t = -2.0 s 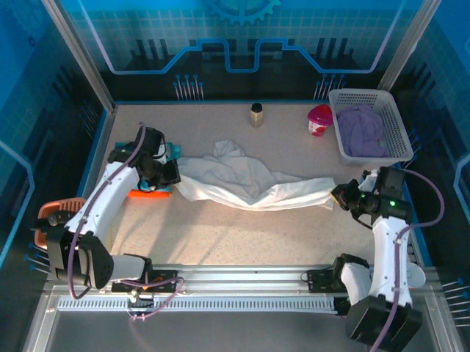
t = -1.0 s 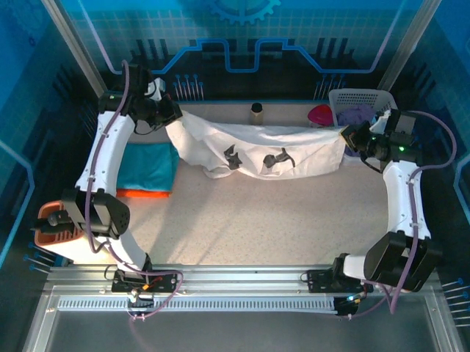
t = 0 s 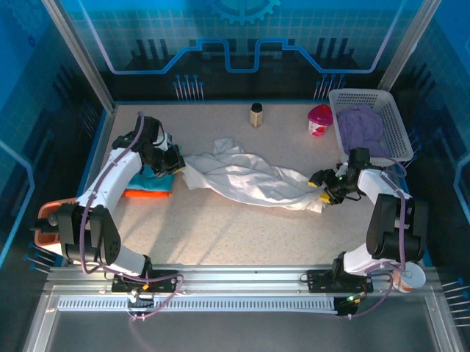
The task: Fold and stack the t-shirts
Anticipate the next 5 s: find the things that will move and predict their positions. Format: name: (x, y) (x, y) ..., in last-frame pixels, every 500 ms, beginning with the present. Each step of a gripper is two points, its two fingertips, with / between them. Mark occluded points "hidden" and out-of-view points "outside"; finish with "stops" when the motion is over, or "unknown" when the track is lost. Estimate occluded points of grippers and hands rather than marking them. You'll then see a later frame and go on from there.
white t-shirt with black print: (250, 180) (250, 180) (250, 180) (250, 180) (250, 180) (250, 182) (250, 178) (253, 159) (240, 176) (251, 191) (251, 197)
robot's left gripper: (183, 167)/(184, 167) (185, 168)/(185, 168) (185, 168)/(185, 168) (186, 169)/(187, 168) (187, 173)/(187, 173) (186, 181)/(186, 181) (184, 208)/(184, 208) (185, 211)/(185, 211) (185, 214)/(186, 214) (184, 225)/(185, 225) (181, 238)/(182, 238)
robot's right gripper: (310, 184)/(319, 196) (307, 176)/(319, 191) (300, 165)/(311, 179) (303, 178)/(314, 190) (305, 182)/(311, 189) (314, 181)/(314, 181) (334, 153)/(334, 153) (306, 73)/(306, 73) (316, 139)/(316, 139) (337, 210)/(337, 210) (350, 227)/(350, 227)

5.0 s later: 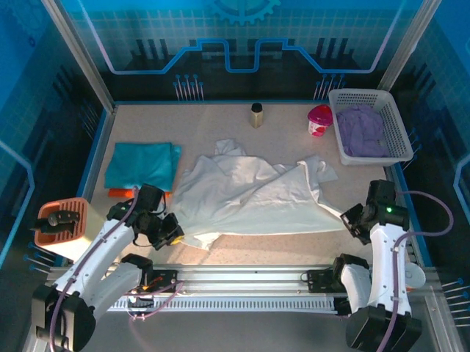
robot's left gripper: (181, 238)/(182, 237) (176, 232)/(188, 223) (197, 163)/(210, 158) (209, 140)/(218, 138) (212, 149)/(219, 147) (217, 145)/(217, 145) (210, 110)/(210, 110) (211, 93)/(212, 93) (203, 84)/(220, 85) (191, 138)/(205, 135) (183, 177)/(194, 174)
robot's right gripper: (349, 226)/(349, 226) (348, 222)/(363, 245) (330, 187)/(347, 208) (324, 182)/(342, 200) (323, 183)/(342, 199) (323, 185)/(343, 201) (322, 187)/(341, 203) (321, 188)/(339, 203) (320, 188)/(338, 204) (313, 167)/(329, 175) (308, 154)/(316, 157)

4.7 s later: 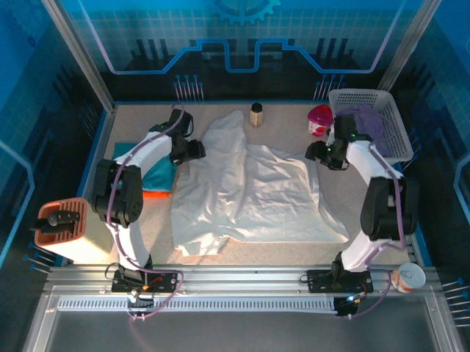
robot's left gripper: (188, 159)/(201, 155) (181, 185)/(192, 183) (179, 193)/(190, 190) (179, 195)/(187, 193) (178, 195)/(187, 193) (176, 195)/(190, 190) (184, 228)/(198, 224) (175, 261)/(186, 254) (183, 260)/(192, 253) (184, 261)/(191, 256) (184, 260)/(189, 258)
robot's right gripper: (309, 157)/(323, 163) (307, 152)/(316, 155) (309, 154)/(309, 154) (322, 136)/(322, 136) (326, 128)/(335, 132) (307, 128)/(332, 135) (314, 175)/(337, 184) (320, 209)/(341, 221) (331, 214)/(346, 229) (330, 209)/(342, 221) (340, 215)/(340, 215)

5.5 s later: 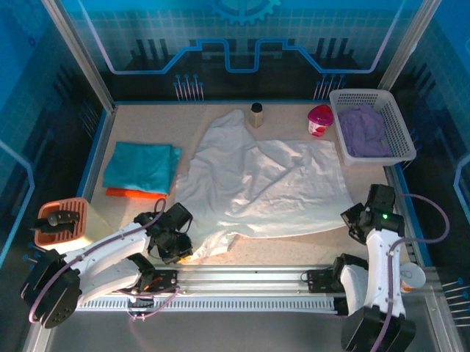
white t-shirt with black print: (256, 187) (258, 190) (259, 188) (260, 186) (262, 179) (263, 152) (264, 125) (256, 163) (263, 203) (259, 203) (260, 198)
robot's left gripper: (186, 258)/(188, 257) (181, 258)/(192, 253) (181, 260)/(192, 255) (186, 258)/(186, 258) (195, 196)/(195, 196) (176, 100)/(177, 100) (144, 66)/(145, 66) (104, 60)/(104, 60) (165, 81)/(166, 82) (193, 111)/(193, 110) (199, 104)/(199, 104)
robot's right gripper: (350, 222)/(350, 222) (350, 237)/(350, 237) (349, 238)/(349, 238) (349, 237)/(349, 237) (355, 205)/(355, 205) (365, 130)/(365, 130) (385, 96)/(385, 96) (447, 101)/(447, 101) (384, 121)/(384, 121) (354, 145)/(354, 145) (352, 142)/(352, 142)

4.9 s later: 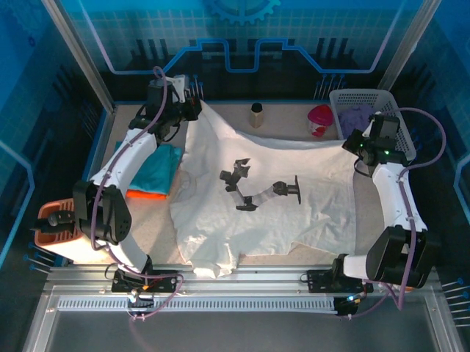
white t-shirt with black print: (260, 197) (259, 204) (258, 208) stops
robot's left gripper: (198, 104)/(199, 104) (198, 128)/(198, 128) (194, 156)/(194, 156) (194, 175)/(194, 175) (193, 178)/(193, 178) (177, 198)/(187, 194) (211, 197)/(218, 197) (216, 195)/(225, 198) (218, 196)/(222, 198) (220, 195)/(222, 195) (213, 204)/(224, 209)
robot's right gripper: (353, 140)/(353, 140) (347, 162)/(347, 162) (344, 182)/(344, 182) (341, 196)/(341, 196) (341, 196)/(342, 196) (333, 183)/(352, 198) (324, 184)/(345, 198) (322, 184)/(341, 198) (321, 183)/(341, 198) stops

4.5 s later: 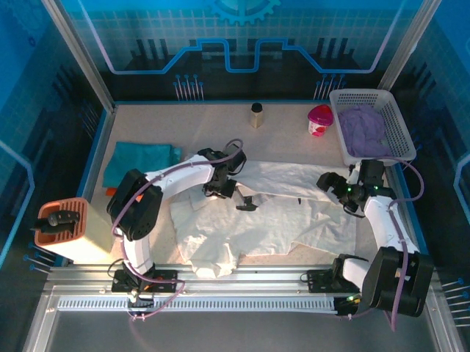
robot's left gripper: (220, 194)/(221, 195) (214, 204)/(223, 208) (200, 174)/(212, 174) (199, 170)/(208, 169) (193, 166)/(202, 165) (201, 176)/(211, 175) (197, 178)/(206, 176) (198, 166)/(207, 165) (196, 164)/(207, 163) (195, 215)/(208, 213) (186, 263)/(198, 260)
robot's right gripper: (320, 184)/(339, 198) (319, 184)/(337, 198) (319, 175)/(337, 189) (311, 170)/(332, 179) (316, 174)/(337, 181) (305, 180)/(327, 184) (297, 174)/(317, 177) (298, 167)/(318, 169) (295, 159)/(320, 161) (297, 183)/(322, 189) (295, 185)/(318, 191)

